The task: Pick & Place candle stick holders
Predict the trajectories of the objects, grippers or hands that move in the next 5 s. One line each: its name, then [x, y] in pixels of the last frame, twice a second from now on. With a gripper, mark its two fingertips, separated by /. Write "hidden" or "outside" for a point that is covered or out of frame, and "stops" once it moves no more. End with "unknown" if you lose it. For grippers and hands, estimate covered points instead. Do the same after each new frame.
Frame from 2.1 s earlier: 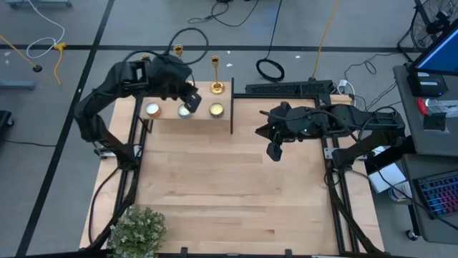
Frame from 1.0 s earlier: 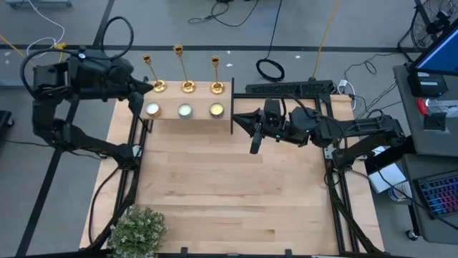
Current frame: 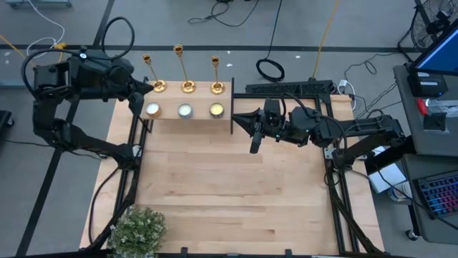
robot's left gripper: [154, 87]/[154, 87] [151, 88]/[151, 88] [118, 88]/[118, 88] [140, 101]/[140, 101] [165, 107]/[165, 107] [165, 109]/[165, 109] [164, 110]/[164, 110] [173, 108]/[174, 108] [175, 96]/[175, 96] [177, 107]/[177, 107] [177, 112]/[177, 112]
robot's right gripper: [233, 116]/[233, 116] [234, 118]/[234, 117] [270, 127]/[270, 127] [291, 139]/[291, 139] [302, 150]/[302, 150] [303, 154]/[303, 154] [303, 154]/[303, 154] [305, 151]/[305, 151] [294, 143]/[294, 143] [270, 128]/[270, 128] [258, 120]/[258, 120]

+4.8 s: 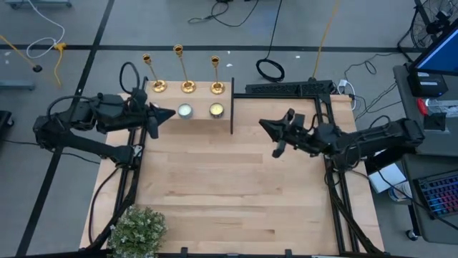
robot's left gripper: [176, 111]/[176, 111] [177, 113]/[177, 113] [177, 113]/[177, 113] [177, 113]/[177, 113] [177, 114]/[177, 114] [177, 114]/[177, 114] [185, 115]/[185, 116] [195, 115]/[195, 115] stops
robot's right gripper: [260, 121]/[260, 121] [259, 119]/[259, 119] [259, 118]/[259, 118] [260, 118]/[260, 118] [257, 134]/[257, 134] [267, 142]/[267, 142] [277, 143]/[277, 143] [281, 144]/[281, 144] [283, 145]/[283, 145] stops

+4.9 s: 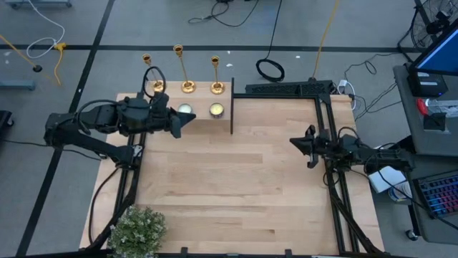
robot's left gripper: [196, 115]/[196, 115] [196, 119]/[196, 119] [179, 119]/[179, 119] [153, 118]/[153, 118] [151, 131]/[151, 131] [157, 143]/[157, 143] [166, 159]/[166, 159] [178, 160]/[178, 160] stops

